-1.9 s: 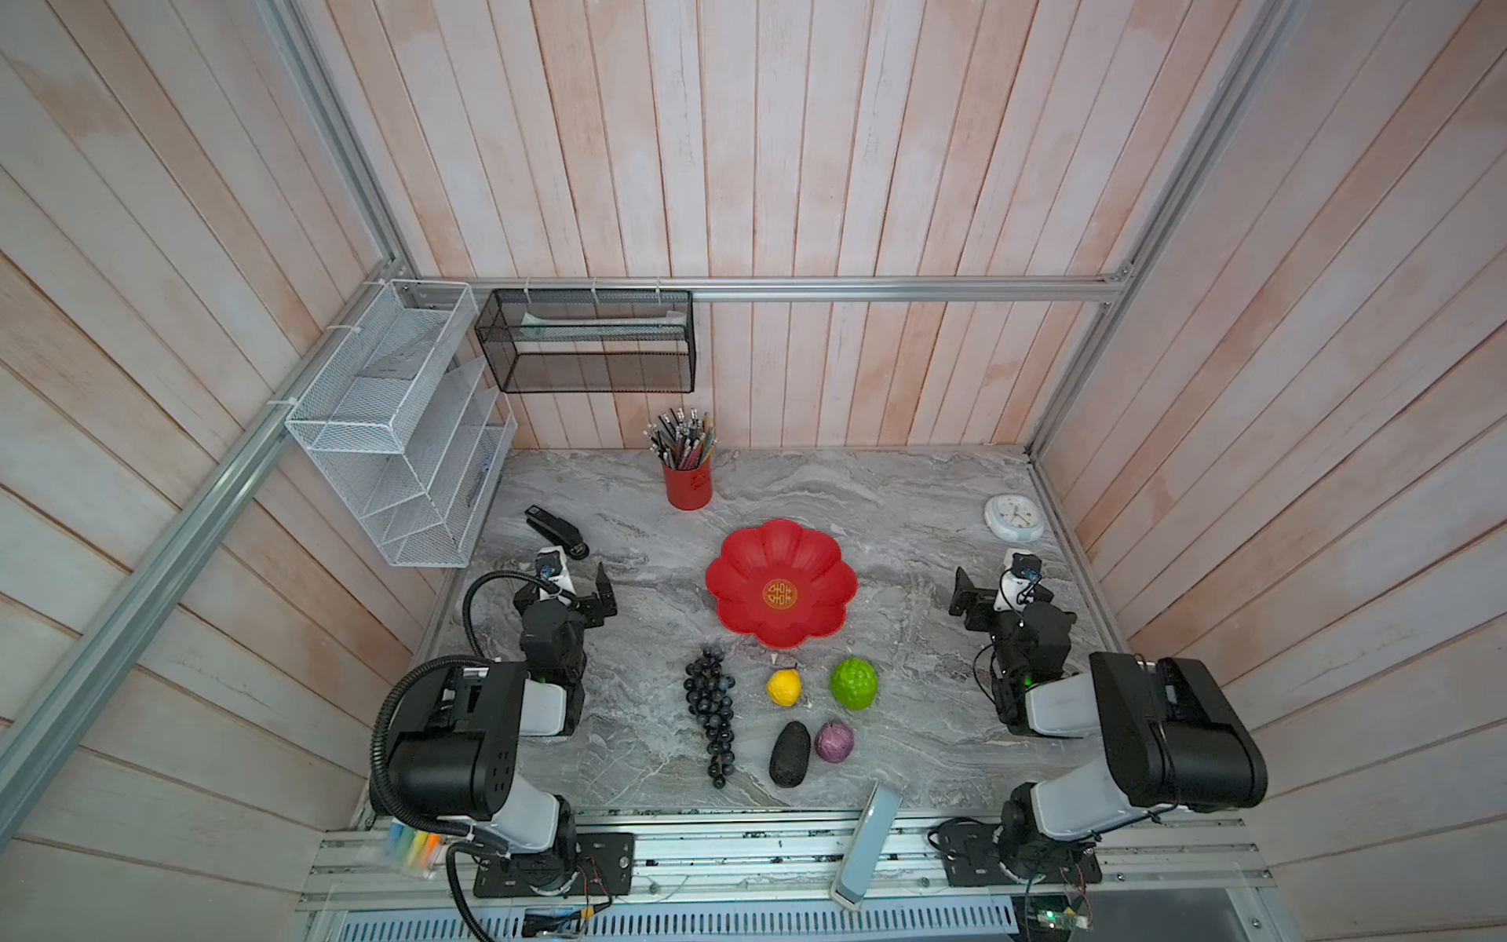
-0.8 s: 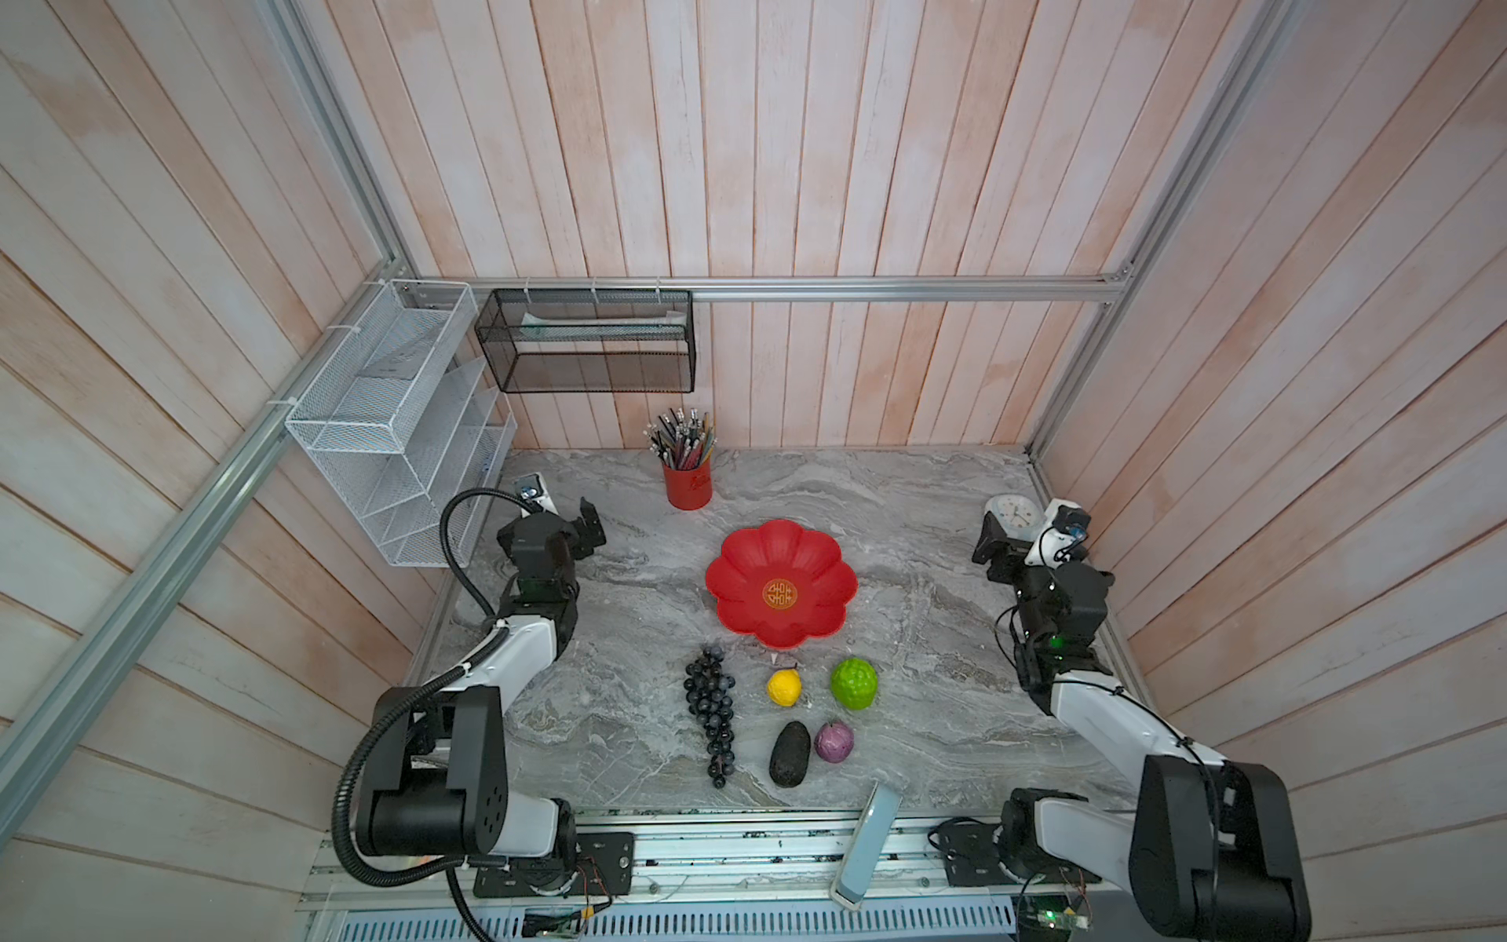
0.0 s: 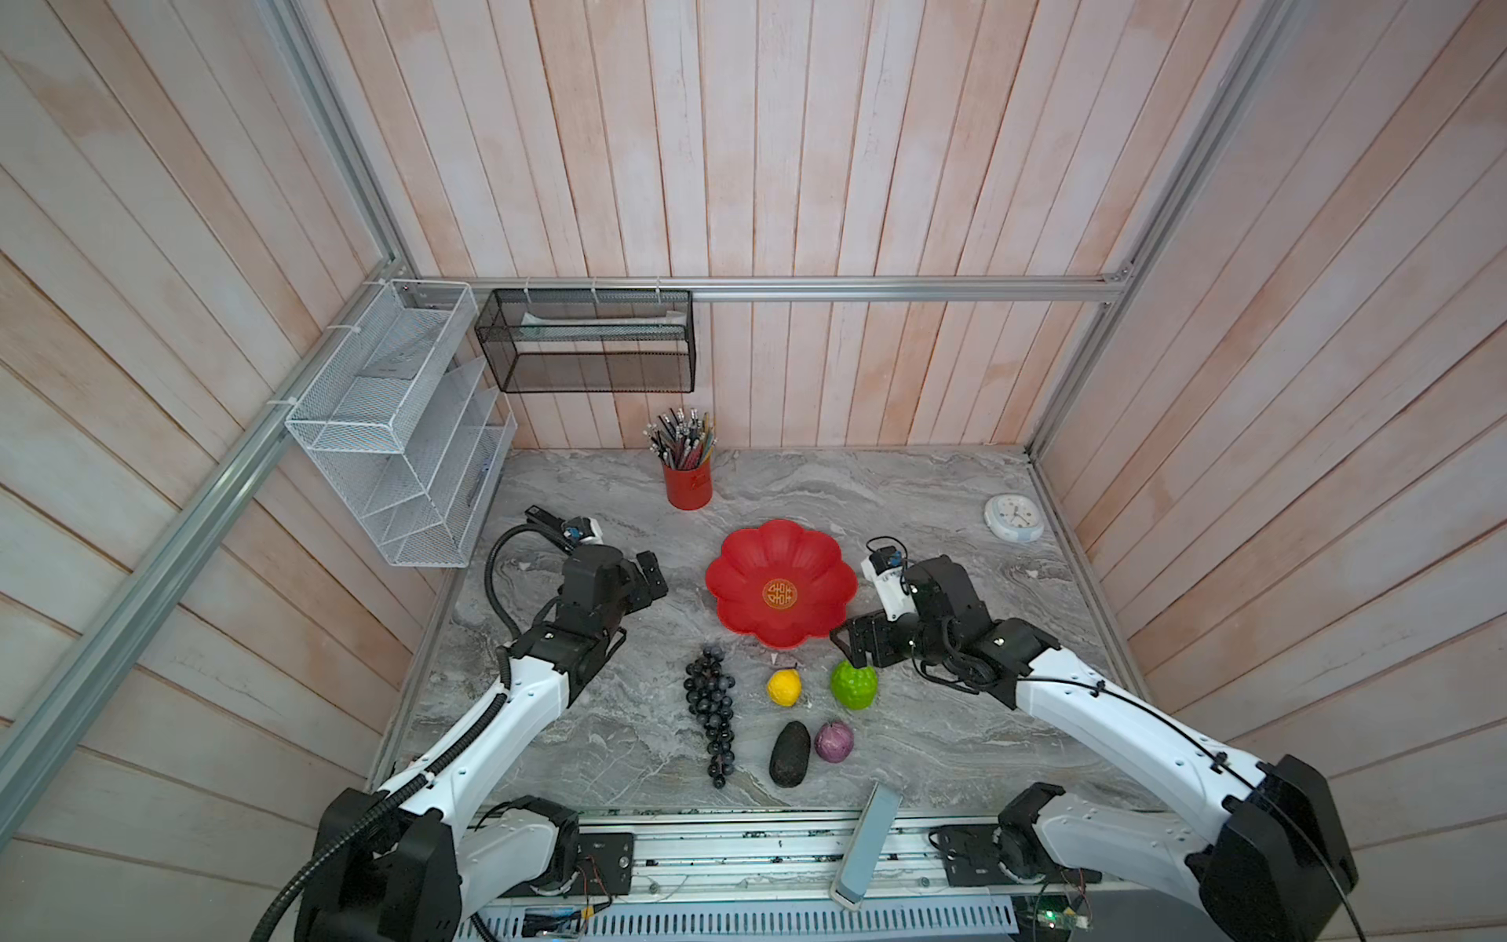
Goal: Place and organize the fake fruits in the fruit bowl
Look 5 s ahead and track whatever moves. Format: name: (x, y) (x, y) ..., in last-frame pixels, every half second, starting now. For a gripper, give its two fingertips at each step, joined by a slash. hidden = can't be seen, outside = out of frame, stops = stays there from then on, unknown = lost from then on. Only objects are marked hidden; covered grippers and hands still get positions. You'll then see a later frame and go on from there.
bumpy green fruit: (855, 683) (855, 688) (852, 688) (848, 644) (824, 578) (806, 569) (797, 568) stops
robot's left gripper: (599, 579)/(652, 558) (608, 587)/(660, 565) (609, 589)/(662, 568) (609, 589)/(661, 568) (597, 584)/(652, 563) (593, 589)/(649, 568) (595, 589)/(650, 568) (590, 605)/(646, 583) (629, 603)/(683, 586) (736, 642)/(788, 649) (764, 678)/(813, 693)
robot's right gripper: (832, 633)/(874, 620) (820, 680)/(861, 665) (827, 693)/(857, 681) (835, 674)/(865, 662) (805, 582)/(835, 570) (778, 574)/(805, 562) (778, 576)/(804, 564) (775, 574)/(810, 557) (783, 551)/(822, 530) (835, 585)/(877, 571) (860, 584)/(899, 580)

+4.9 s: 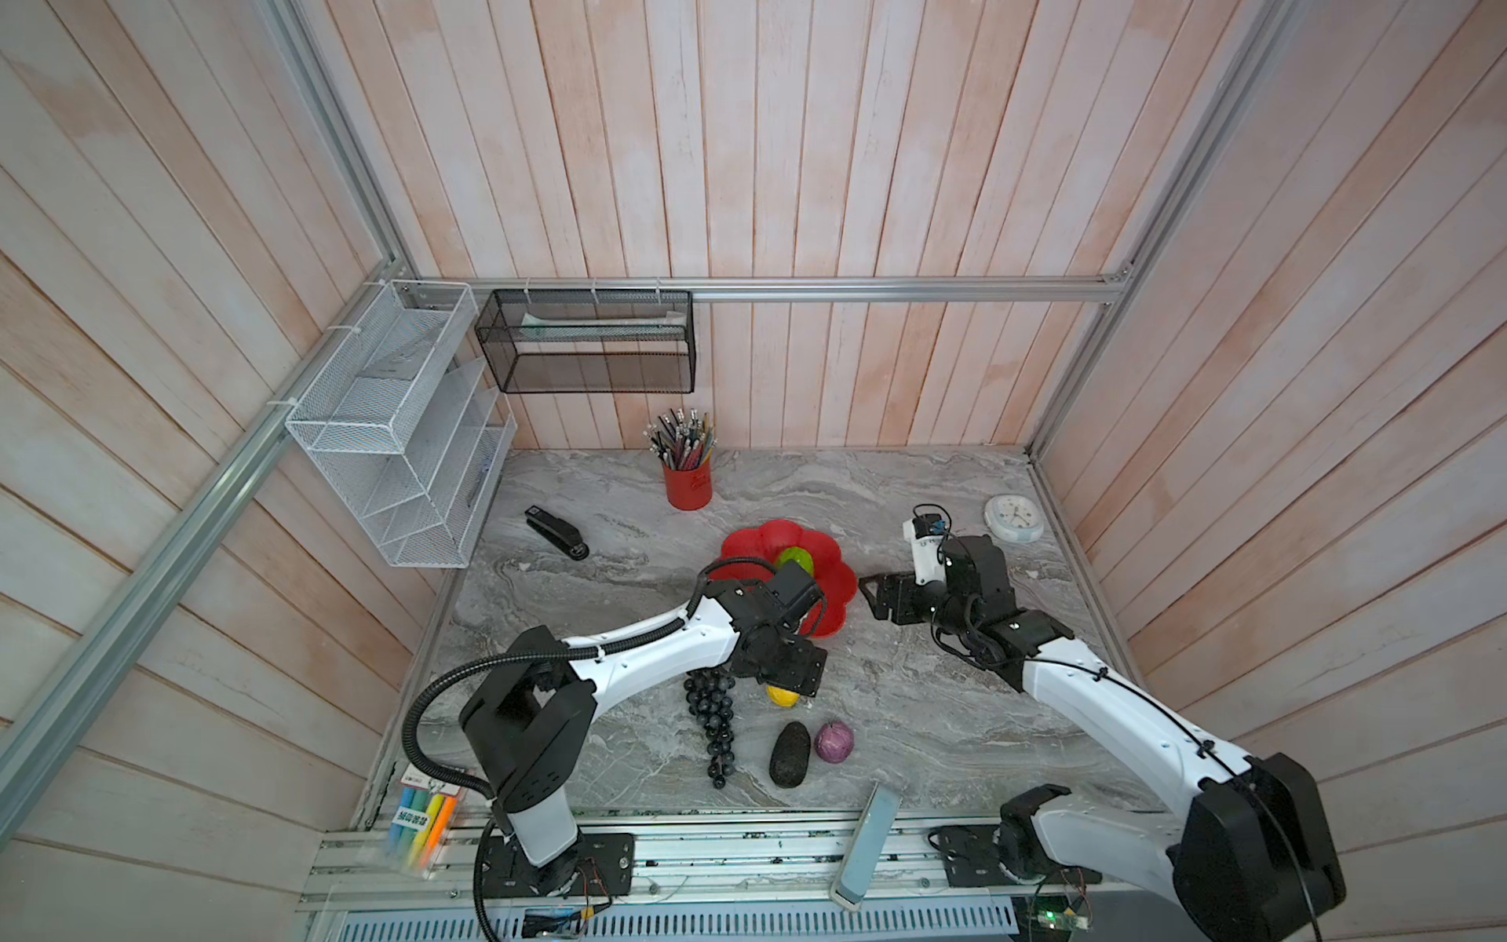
yellow lemon: (784, 688) hidden (787, 688) (791, 690) (778, 658) (753, 598) (756, 569) stops
robot's left gripper: (767, 671)/(817, 685) (763, 690)/(807, 706) (771, 686)/(809, 699) (782, 683)/(810, 692) (776, 674)/(803, 681) (743, 594)/(769, 594) (744, 566)/(768, 566) (743, 568)/(770, 568) (740, 558)/(775, 557) (711, 577)/(750, 577) (688, 592)/(728, 590)
robot's right gripper: (860, 581)/(900, 578) (859, 586)/(896, 582) (857, 589)/(894, 585) (858, 590)/(894, 586) (858, 590)/(894, 586) (857, 583)/(892, 579) (841, 595)/(874, 589) (840, 597)/(873, 590) (839, 597)/(873, 590) (816, 645)/(852, 632) (807, 726)/(846, 710)

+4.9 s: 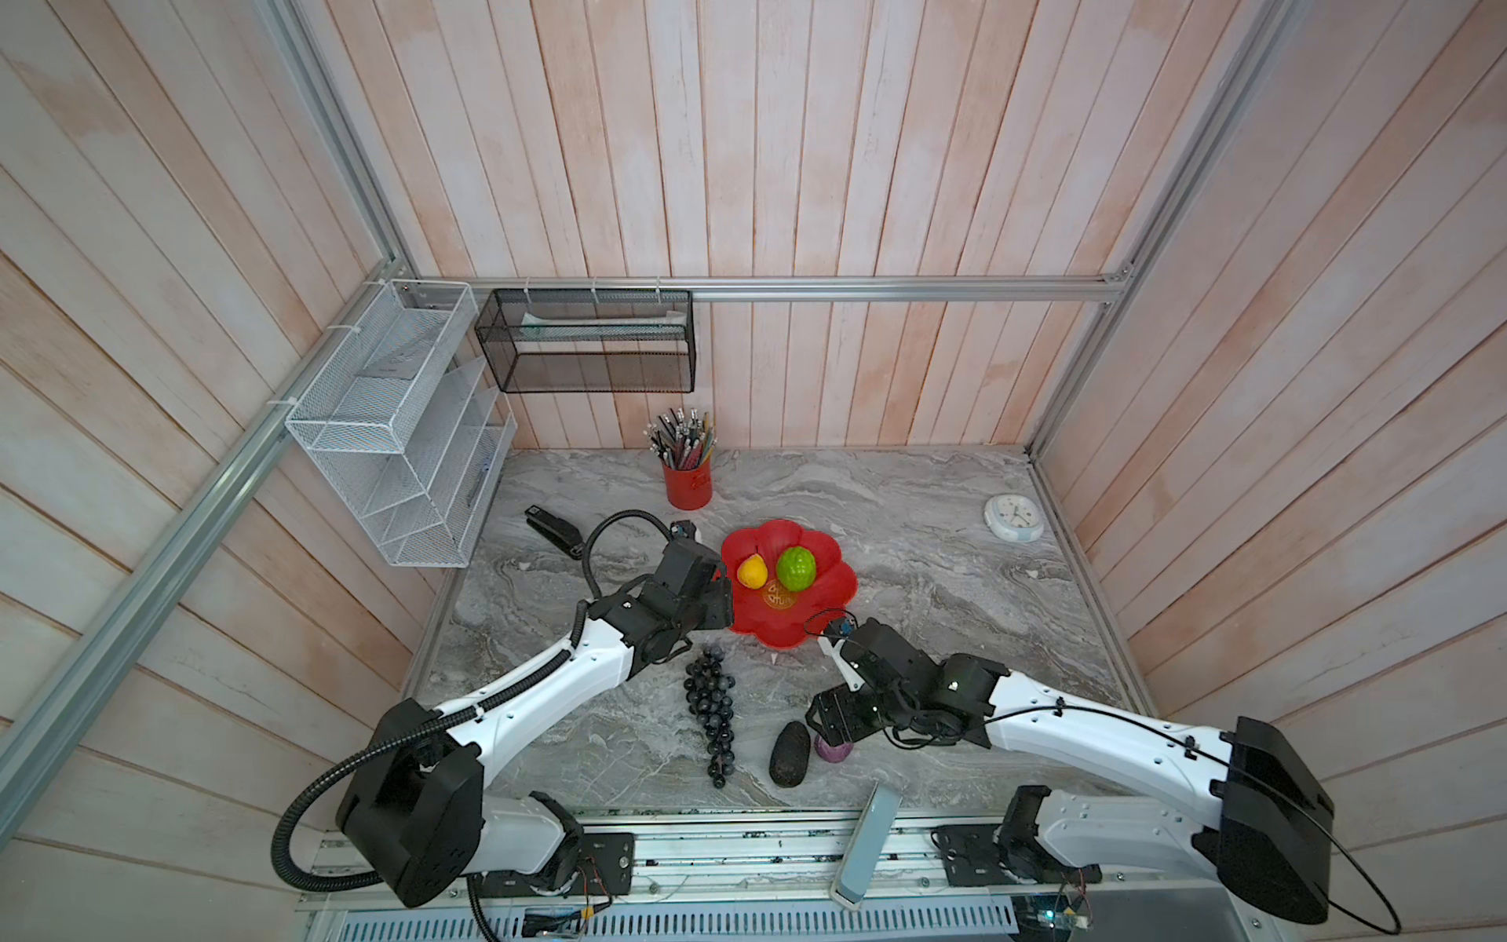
round purple fruit: (834, 742) (834, 742) (834, 742) (830, 644) (820, 599) (809, 595) stops
robot's left gripper: (688, 595)/(728, 593) (689, 592)/(730, 589) (689, 592)/(730, 589) (678, 601)/(719, 597) (668, 617)/(709, 610) (665, 622)/(706, 615) (665, 631)/(707, 624) (667, 637)/(709, 630) (697, 653)/(741, 651) (763, 724)/(807, 741) (771, 745)/(814, 765)
robot's right gripper: (807, 718)/(846, 702) (813, 736)/(843, 724) (814, 733)/(837, 724) (812, 642)/(835, 634) (801, 591)/(822, 584) (792, 587)/(812, 581) (789, 587)/(809, 581) (787, 592)/(815, 582) (790, 579)/(823, 565) (809, 572)/(846, 558) (825, 580)/(863, 569)

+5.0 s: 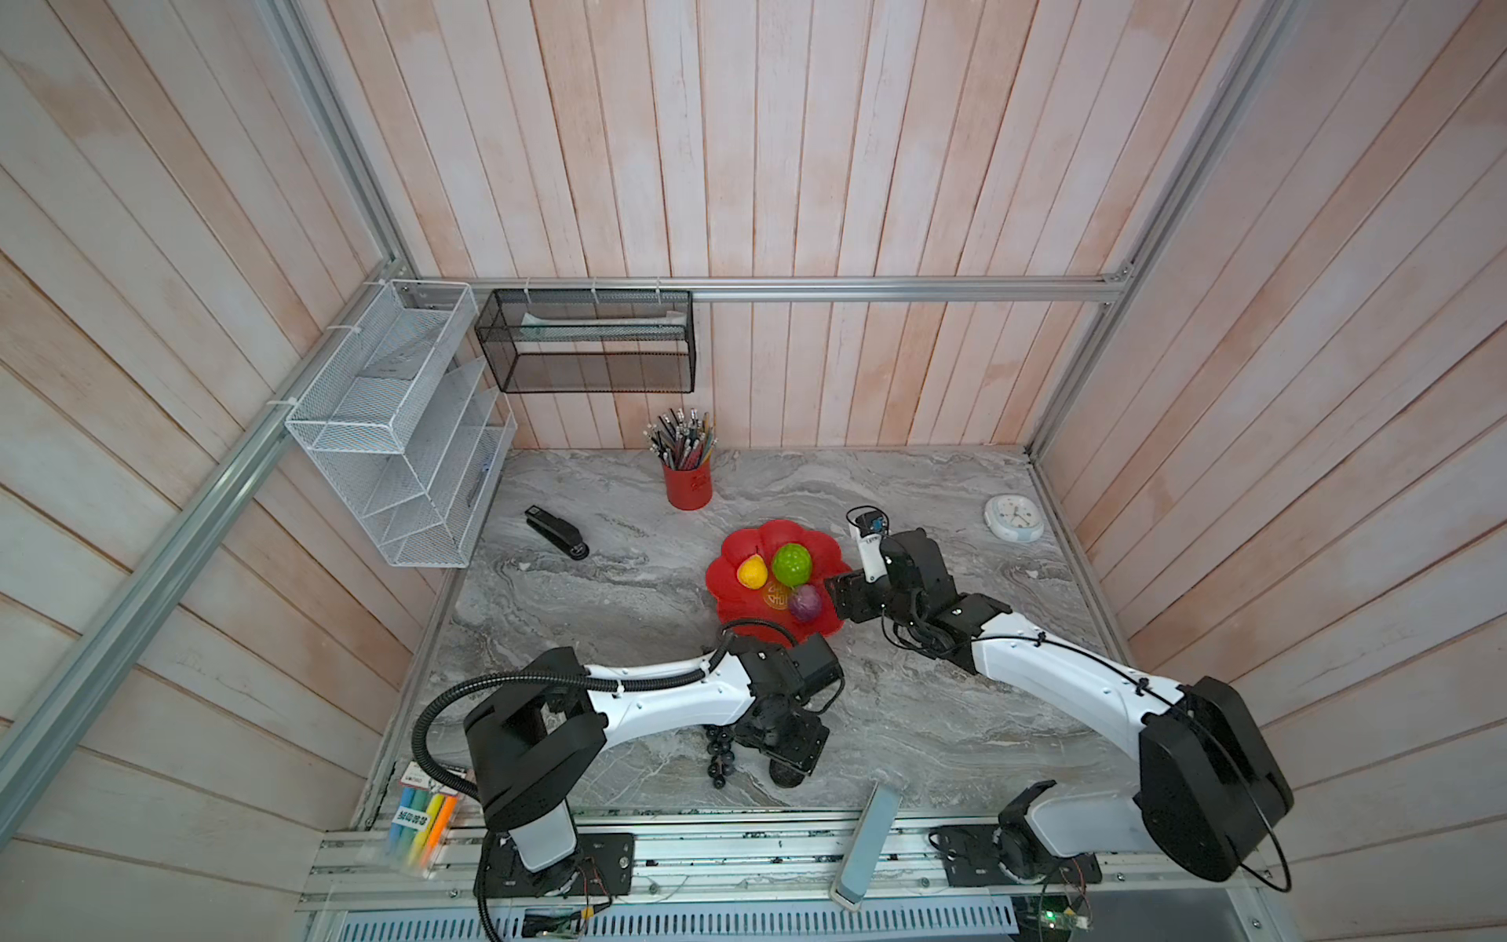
dark avocado: (789, 754) (791, 752) (779, 631) (775, 596) stops
robot's left gripper: (772, 746)/(814, 766) (778, 756)/(809, 770) (769, 641)/(800, 639) (763, 606)/(791, 598) (761, 610)/(787, 602) (760, 607)/(794, 595) (749, 585)/(786, 574) (685, 632)/(720, 629) (689, 642)/(716, 639) (713, 644)/(716, 644) (715, 640)/(715, 640)
robot's right gripper: (826, 580)/(863, 569) (833, 583)/(871, 572) (830, 581)/(867, 571) (830, 583)/(866, 572) (831, 592)/(867, 581) (831, 592)/(866, 581) (829, 592)/(864, 581) (823, 593)/(853, 584) (803, 588)/(832, 579) stops

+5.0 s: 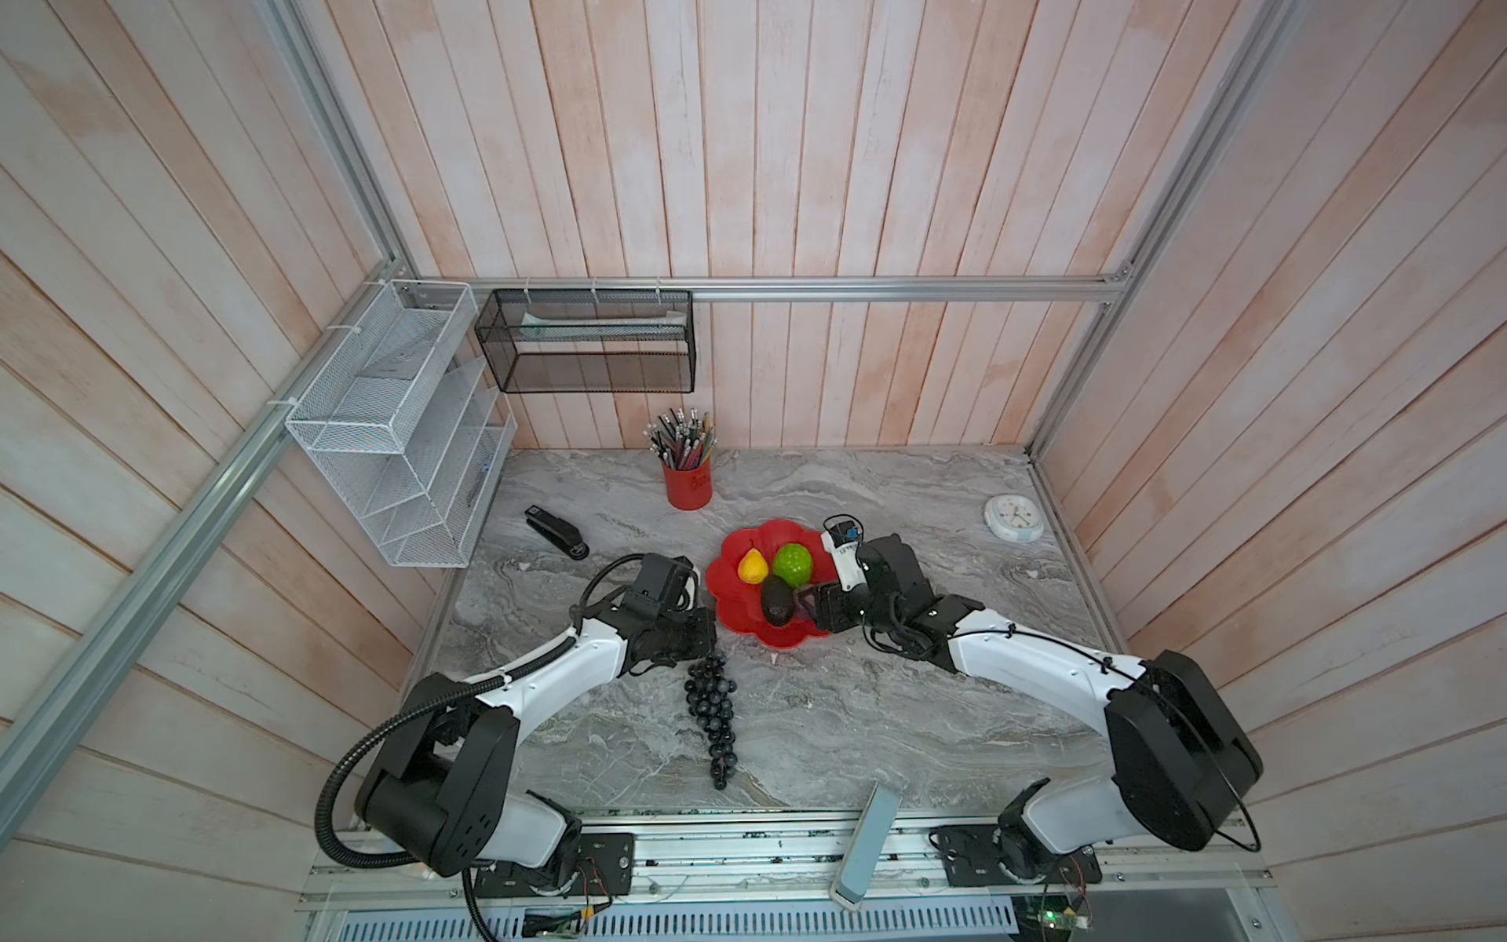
bunch of dark grapes: (711, 711) (711, 711) (711, 711) (711, 714) (704, 709) (695, 683) (723, 656) (788, 579) (804, 577) (796, 588) (778, 604)
robot's left gripper: (715, 640)/(715, 640) (697, 641)/(716, 639) (702, 652)/(731, 654) (710, 657)/(717, 658) (709, 651)/(712, 651) (713, 640)/(715, 640) (741, 614)/(743, 614) (805, 535)/(807, 534) (827, 532)/(828, 532) (811, 562)/(812, 561) (790, 573)/(790, 573)
robot's right gripper: (799, 595)/(827, 586) (795, 597)/(823, 587) (800, 605)/(828, 594) (802, 608)/(830, 596) (802, 606)/(830, 595) (800, 607)/(829, 596) (804, 602)/(834, 591) (848, 563)/(880, 558) (853, 565)/(885, 560) (847, 572)/(878, 566) (823, 567)/(852, 558)

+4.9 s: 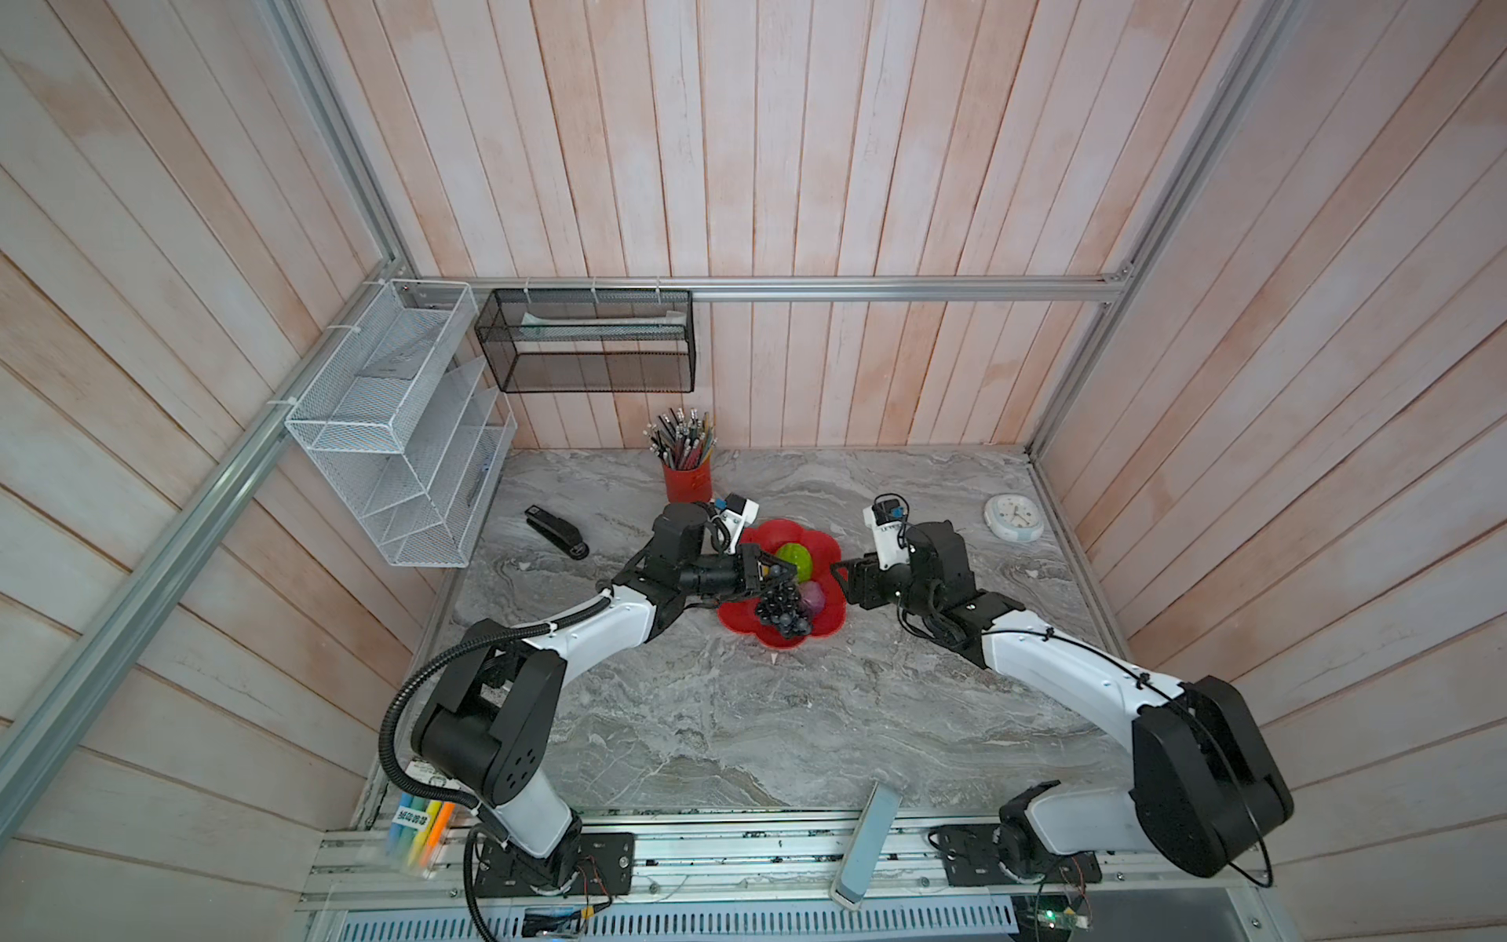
bunch of dark grapes: (782, 603) (764, 607) stops
robot's left gripper: (794, 571)/(795, 571) (765, 579)/(766, 578) (751, 568)/(754, 567) (740, 550)/(757, 545) (707, 549)/(729, 544) (726, 577)/(742, 575) (728, 580)/(745, 578) (645, 531)/(696, 526) (557, 597)/(616, 591) (543, 579)/(600, 571) (542, 574)/(599, 565)
robot's right gripper: (831, 566)/(860, 558) (787, 590)/(812, 578) (771, 602)/(795, 589) (763, 604)/(787, 590) (760, 592)/(783, 579) (767, 583)/(792, 571) (785, 584)/(811, 572) (880, 522)/(933, 516) (965, 562)/(1026, 564) (965, 577)/(1021, 582) (959, 567)/(1015, 569)

